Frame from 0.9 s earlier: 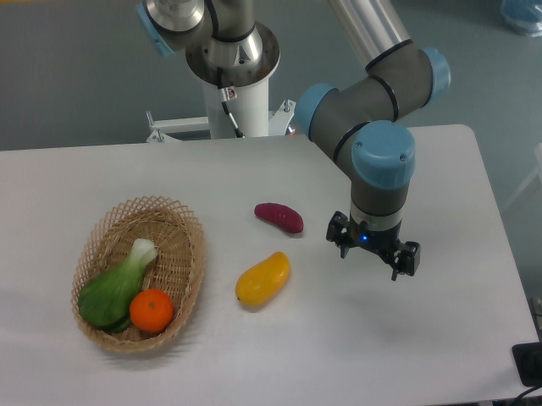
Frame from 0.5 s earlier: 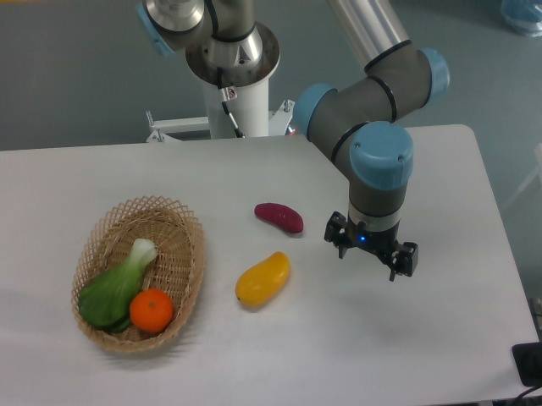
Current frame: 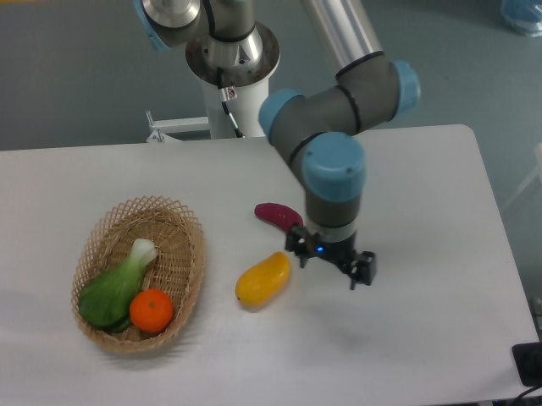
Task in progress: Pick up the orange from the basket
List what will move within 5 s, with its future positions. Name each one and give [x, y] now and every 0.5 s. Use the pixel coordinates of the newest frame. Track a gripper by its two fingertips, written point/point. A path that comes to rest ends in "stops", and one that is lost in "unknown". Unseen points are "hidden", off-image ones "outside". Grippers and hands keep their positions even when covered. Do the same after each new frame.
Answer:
orange: [152, 310] [152, 310] [152, 310] [152, 310] [152, 310] [152, 312] [148, 316] [168, 311] [210, 304] [287, 290] [333, 276]
black two-finger gripper: [302, 266]/[352, 288] [252, 282]/[305, 296] [193, 291]/[246, 303] [142, 297]/[197, 303] [124, 307]/[179, 304] [123, 315]/[176, 313] [127, 319]/[169, 316] [147, 311]/[190, 308] [188, 304]/[232, 299] [265, 290]/[310, 286] [311, 272]/[356, 275]

